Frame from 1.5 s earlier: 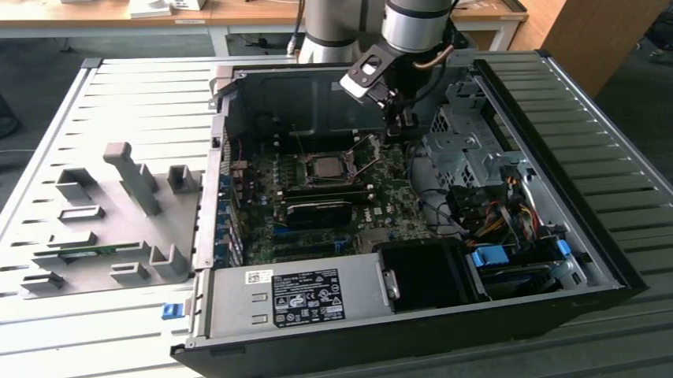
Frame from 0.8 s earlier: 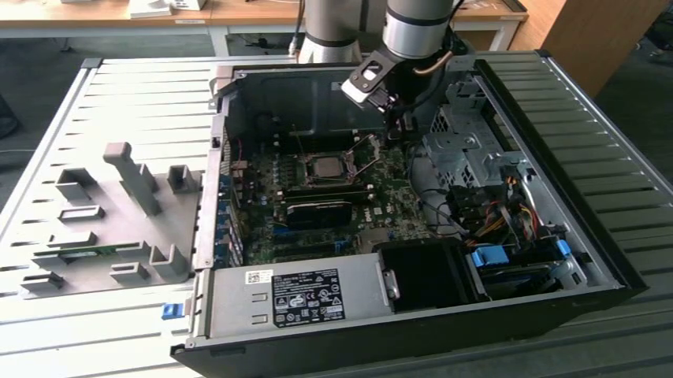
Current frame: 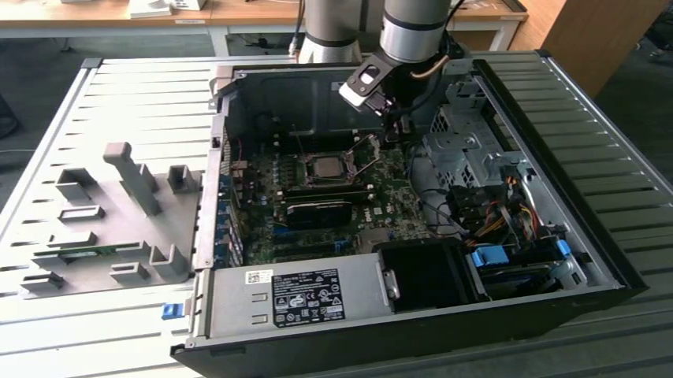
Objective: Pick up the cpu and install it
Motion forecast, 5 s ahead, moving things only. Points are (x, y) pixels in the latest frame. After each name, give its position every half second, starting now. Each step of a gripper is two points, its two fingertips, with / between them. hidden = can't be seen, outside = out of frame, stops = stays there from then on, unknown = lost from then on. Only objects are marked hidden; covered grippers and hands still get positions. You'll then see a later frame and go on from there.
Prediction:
gripper: (391, 151)/(391, 151) (390, 151)/(389, 150) (388, 151)/(388, 150) (385, 151)/(385, 150) (383, 150)/(383, 150) (381, 150)/(381, 150) (378, 150)/(378, 150) stops

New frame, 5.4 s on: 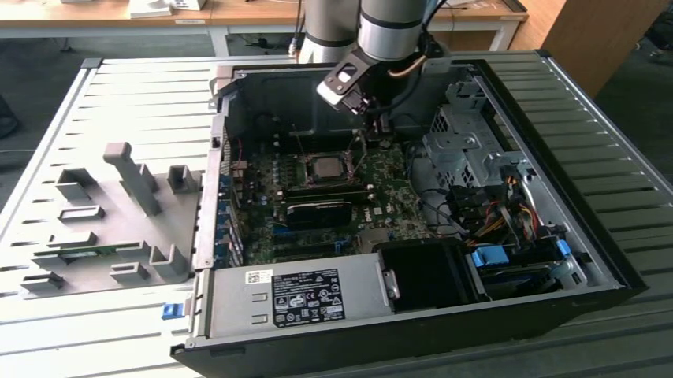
metal CPU socket retention frame: (356, 152) (355, 152) (353, 151) (351, 151) (349, 151) (347, 151) (345, 150) (342, 150) (339, 152) (335, 154) (332, 156)
gripper: (373, 151)/(373, 151) (370, 152)/(370, 152) (366, 152)/(366, 152) (363, 153)/(363, 153) (360, 154)/(360, 154) (357, 154)/(357, 154) (354, 155)/(354, 155) (348, 157)/(348, 157) (341, 159)/(341, 158) (332, 161)/(332, 161) (327, 163)/(327, 163)

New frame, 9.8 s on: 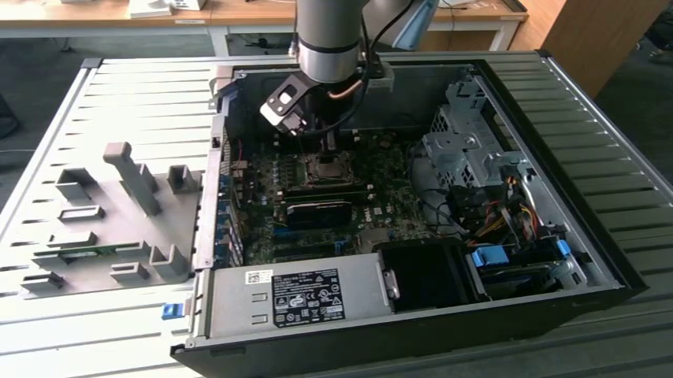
gripper: (330, 167)/(330, 167) (333, 167)/(333, 167) (335, 167)/(335, 167) (335, 166)/(335, 166) (335, 164)/(335, 164) (335, 163)/(335, 163) (335, 162)/(335, 162) (335, 160)/(335, 160) (335, 158)/(335, 158) stops

